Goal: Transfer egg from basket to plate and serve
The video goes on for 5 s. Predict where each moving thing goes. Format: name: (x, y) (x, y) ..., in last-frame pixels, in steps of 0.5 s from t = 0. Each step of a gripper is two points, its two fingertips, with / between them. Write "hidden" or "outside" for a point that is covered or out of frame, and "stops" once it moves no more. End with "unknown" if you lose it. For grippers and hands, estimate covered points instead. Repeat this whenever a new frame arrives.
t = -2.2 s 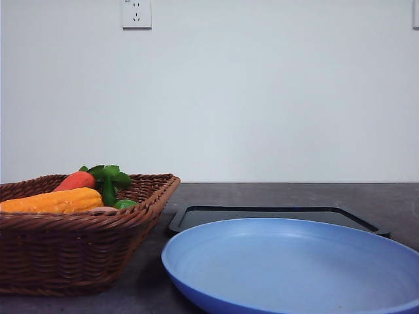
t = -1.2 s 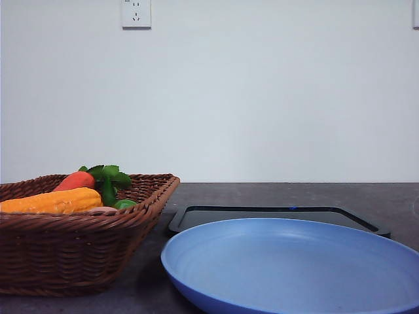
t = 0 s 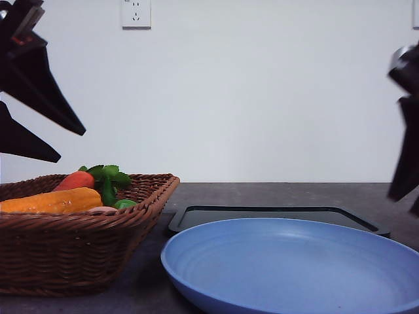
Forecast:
blue plate: (297, 271) (295, 271) (322, 254) (354, 211) (373, 182) (374, 185) (374, 186) (355, 170) (338, 170) (324, 189) (309, 210)
brown egg: (102, 223) (102, 223) (102, 223) (102, 223) (99, 223) (91, 222) (128, 167) (226, 105) (271, 125) (260, 161) (236, 194)
left gripper: (83, 133)/(58, 160) (86, 130)/(59, 160) (104, 122)/(67, 166) (119, 166)/(74, 199) (124, 211)/(76, 228) (118, 224)/(73, 236) (155, 162)/(118, 183) (256, 94)/(221, 121) (304, 119)/(265, 135) outside outside
right gripper: (392, 199)/(412, 213) (371, 261)/(391, 274) (400, 233)/(411, 244) outside outside outside outside outside outside outside (381, 207)/(391, 218)

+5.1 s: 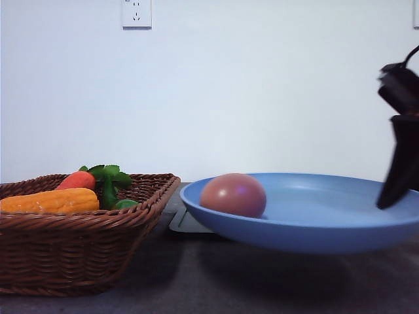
blue plate: (306, 213) (287, 210) (272, 209) stops
brown egg: (233, 198) (272, 202) (302, 205) (305, 206) (309, 206) stops
left gripper: outside outside outside outside outside (90, 97)/(87, 98) (41, 114)/(38, 117) (20, 104)/(17, 108) outside outside outside
right gripper: (381, 207)/(391, 218) (350, 206)/(359, 214) (323, 203)/(335, 209) (335, 171)/(350, 180) (347, 130)/(357, 136) (358, 125)/(363, 127) (381, 135)/(385, 139) (386, 68)/(388, 72) outside outside outside

